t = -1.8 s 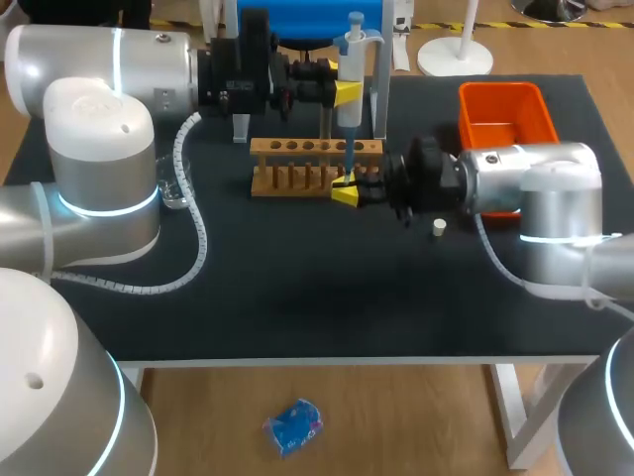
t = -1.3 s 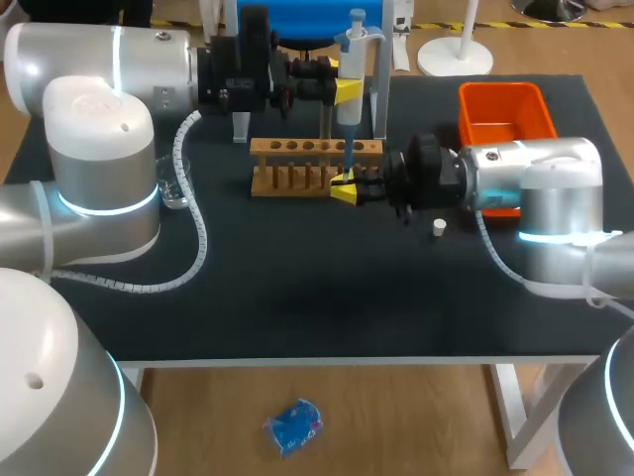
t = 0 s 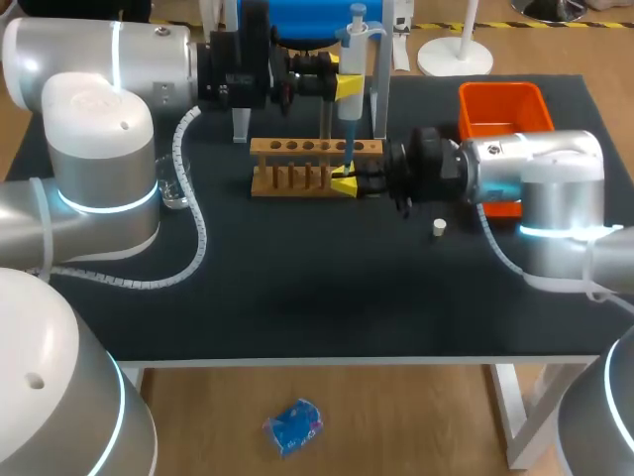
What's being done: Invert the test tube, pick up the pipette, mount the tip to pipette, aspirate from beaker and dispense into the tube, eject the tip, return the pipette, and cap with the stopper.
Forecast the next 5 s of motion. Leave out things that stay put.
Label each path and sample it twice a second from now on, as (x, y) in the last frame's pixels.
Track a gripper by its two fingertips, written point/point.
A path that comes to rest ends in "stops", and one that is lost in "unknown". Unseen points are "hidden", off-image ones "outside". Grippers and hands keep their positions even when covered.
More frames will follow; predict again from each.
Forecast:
white pipette with blue plunger: (353, 72) (353, 72) (353, 72) (353, 71) (353, 71) (353, 71) (352, 80) (352, 80) (352, 80) (328, 75) (304, 70)
blue pipette tip: (348, 164) (348, 162) (348, 161) (348, 161) (349, 161) (351, 162) (347, 174) (347, 174) (347, 174) (324, 168) (301, 162)
robot's left gripper: (358, 70)/(362, 80) (358, 70)/(362, 80) (358, 70)/(362, 80) (359, 70)/(362, 80) (358, 70)/(362, 80) (358, 70)/(362, 80) (357, 77)/(361, 87) (357, 77)/(361, 87) (357, 77)/(361, 87) (357, 77)/(361, 87) (327, 66)/(331, 76)
robot's right gripper: (327, 182)/(327, 179) (328, 177)/(328, 174) (328, 176)/(328, 173) (328, 175)/(327, 172) (329, 172)/(329, 169) (332, 171)/(332, 168) (329, 176)/(331, 163) (343, 201)/(340, 162) (375, 204)/(358, 167) (397, 204)/(378, 167) (396, 205)/(378, 168)

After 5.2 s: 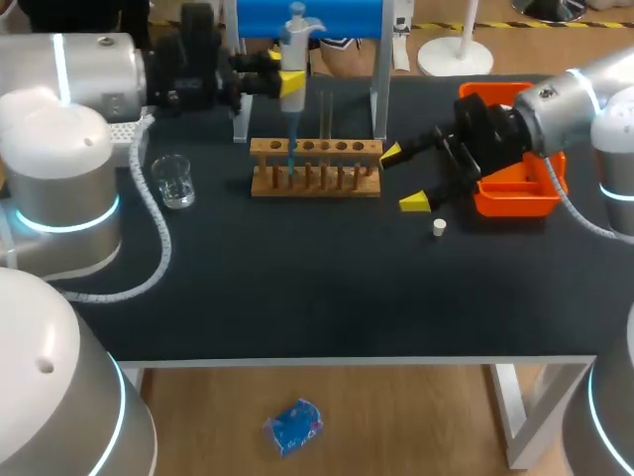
white pipette with blue plunger: (294, 67) (265, 69) (242, 59) (175, 59) (158, 61) (154, 63) (147, 58) (145, 60) (147, 70) stops
blue pipette tip: (291, 160) (268, 161) (249, 153) (192, 149) (178, 149) (175, 149) (170, 145) (167, 147) (169, 153) stops
robot's left gripper: (298, 63)/(303, 73) (275, 70)/(281, 80) (245, 56)/(251, 66) (175, 55)/(183, 64) (158, 60)/(166, 68) (155, 59)/(163, 67) (148, 52)/(156, 60) (146, 55)/(154, 63) (152, 67)/(159, 76) (146, 70)/(152, 78) (147, 69)/(152, 78)
robot's right gripper: (396, 206)/(378, 168) (396, 205)/(378, 168) (359, 211)/(351, 171) (302, 223)/(307, 180) (260, 229)/(274, 187) (250, 227)/(268, 187) (232, 223)/(252, 188) (216, 219)/(236, 185) stops

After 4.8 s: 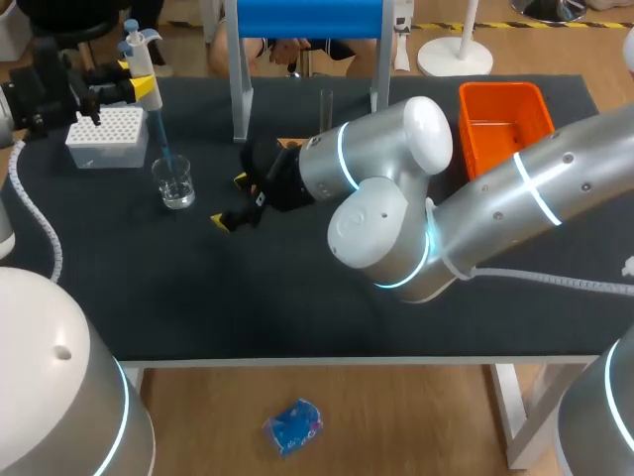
white pipette with blue plunger: (144, 73) (145, 74) (146, 78) (151, 92) (155, 101) stops
blue pipette tip: (167, 155) (167, 156) (167, 158) (171, 168) (173, 173) stops
robot's left gripper: (147, 69)/(152, 78) (147, 70)/(153, 79) (148, 74)/(154, 83) (153, 88)/(158, 97) (157, 97)/(162, 105) stops
robot's right gripper: (213, 220)/(233, 186) (212, 220)/(233, 186) (213, 220)/(233, 186) (213, 220)/(233, 186) (213, 220)/(233, 186) (213, 220)/(233, 186) (213, 220)/(233, 186) (213, 220)/(233, 186) (212, 219)/(232, 185) (209, 196)/(223, 155) (220, 147)/(228, 104)

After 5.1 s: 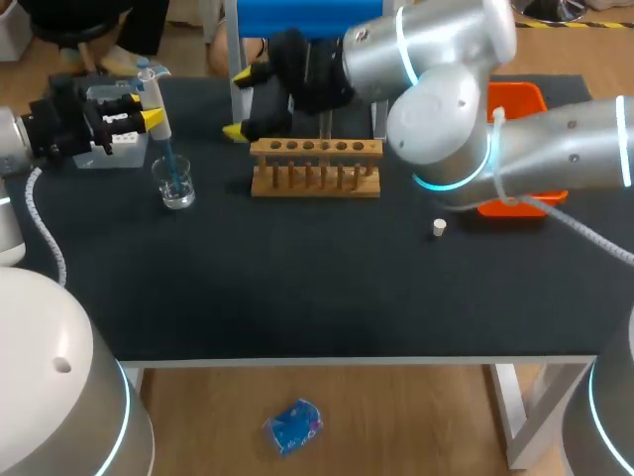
robot's right gripper: (223, 134)/(231, 90) (228, 94)/(227, 53) (223, 90)/(219, 53) (195, 89)/(187, 57) (170, 62)/(165, 47) (147, 55)/(147, 55) (135, 57)/(135, 57) (132, 57)/(132, 57) (132, 59)/(132, 59) (132, 60)/(132, 60) (134, 64)/(134, 64)

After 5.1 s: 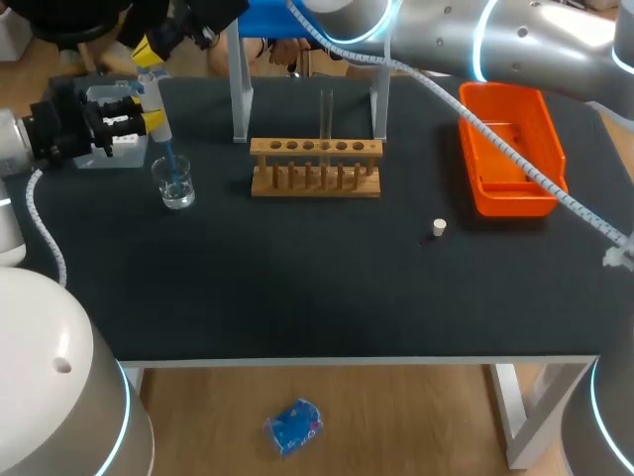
robot's right gripper: (134, 65)/(134, 65) (137, 69)/(137, 69) (139, 73)/(139, 73) (140, 75)/(140, 75) (139, 71)/(139, 71) (136, 64)/(136, 64) (135, 55)/(135, 55) (146, 57)/(142, 44) (194, 90)/(184, 54) (231, 116)/(224, 80) (284, 108)/(279, 70)

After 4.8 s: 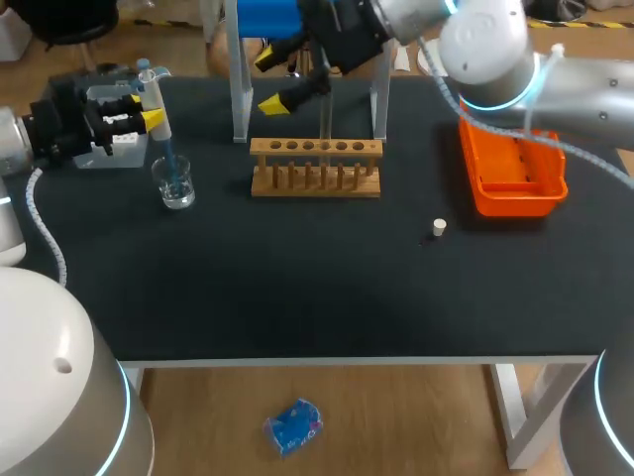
white pipette with blue plunger: (155, 105) (155, 105) (155, 105) (155, 105) (155, 105) (155, 105) (155, 105) (155, 105) (153, 99) (149, 85) (148, 71)
blue pipette tip: (174, 176) (174, 176) (174, 176) (174, 176) (174, 176) (174, 176) (174, 176) (174, 176) (172, 172) (168, 162) (166, 151)
robot's left gripper: (157, 102)/(162, 110) (157, 102)/(162, 110) (157, 102)/(162, 110) (157, 102)/(162, 110) (157, 102)/(162, 110) (157, 102)/(162, 110) (157, 102)/(162, 110) (157, 102)/(162, 110) (155, 95)/(160, 103) (153, 80)/(158, 89) (153, 77)/(159, 86)
robot's right gripper: (259, 109)/(254, 72) (321, 104)/(317, 67) (356, 113)/(350, 77) (357, 113)/(350, 75) (370, 126)/(359, 88) (363, 130)/(354, 96) (361, 126)/(352, 93) stops

